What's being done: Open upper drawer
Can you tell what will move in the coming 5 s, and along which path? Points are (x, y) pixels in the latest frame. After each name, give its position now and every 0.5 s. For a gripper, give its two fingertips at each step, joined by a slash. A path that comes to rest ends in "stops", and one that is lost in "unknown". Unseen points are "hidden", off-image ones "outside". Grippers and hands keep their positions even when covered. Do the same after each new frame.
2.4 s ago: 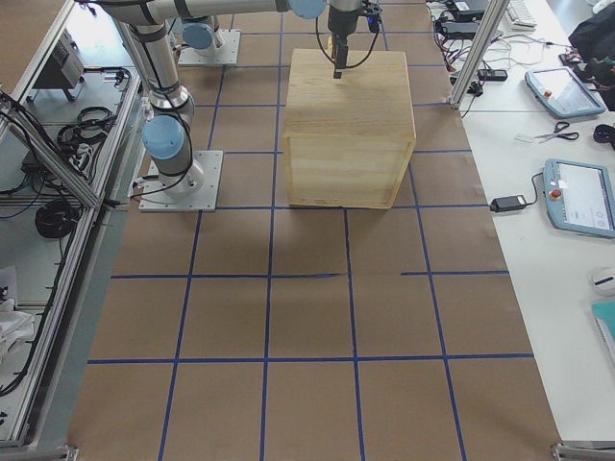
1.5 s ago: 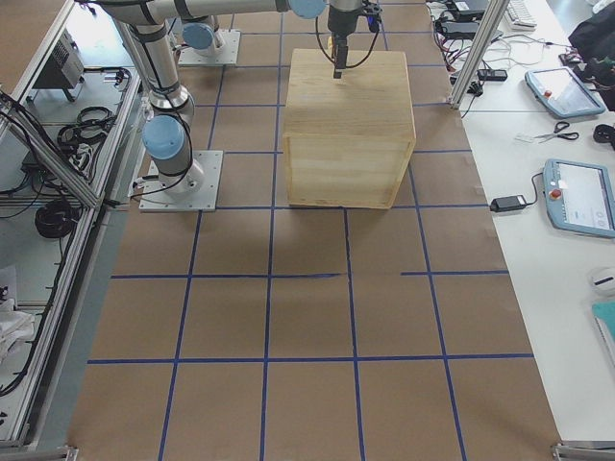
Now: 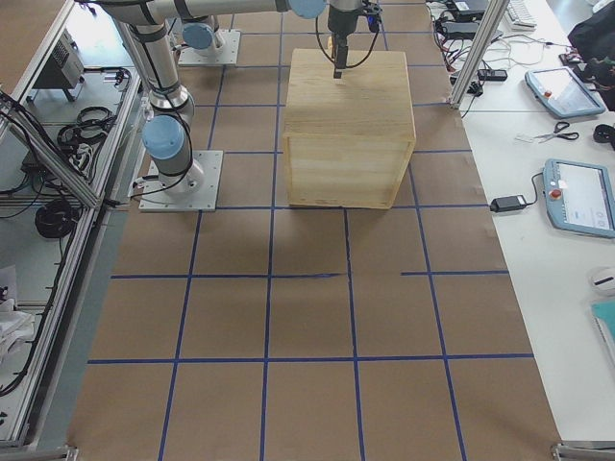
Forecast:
robot's left gripper: outside outside (346, 7)/(349, 17) (353, 25)/(357, 33) (354, 40)/(357, 47) (352, 52)/(355, 60) (351, 57)/(353, 65) stops

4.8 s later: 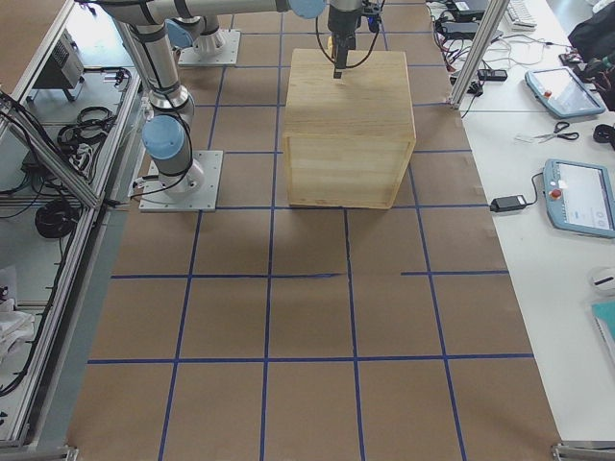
wooden upper drawer: hidden hidden (348, 85) (348, 82) (348, 79) (348, 75) (348, 72) (348, 69) (348, 66) stops
robot's left gripper: (353, 59)/(354, 69) (355, 56)/(355, 67) (358, 52)/(359, 62) (361, 46)/(362, 57) (364, 42)/(364, 53) (365, 40)/(365, 51) (367, 37)/(365, 49) (368, 33)/(366, 45) stops

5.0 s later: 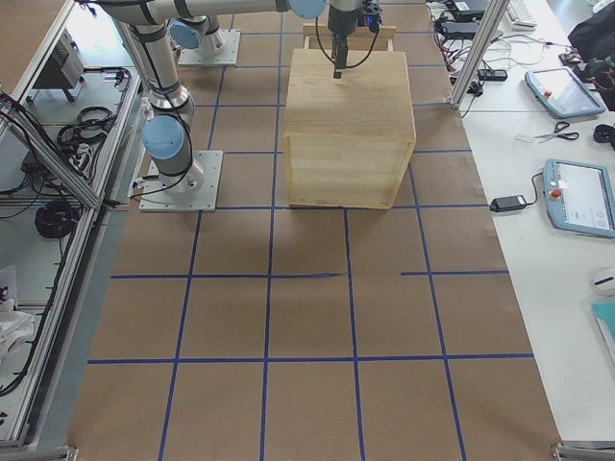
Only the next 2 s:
robot's left gripper: (370, 29)/(366, 41) (365, 20)/(361, 33) outside/(356, 8) outside outside

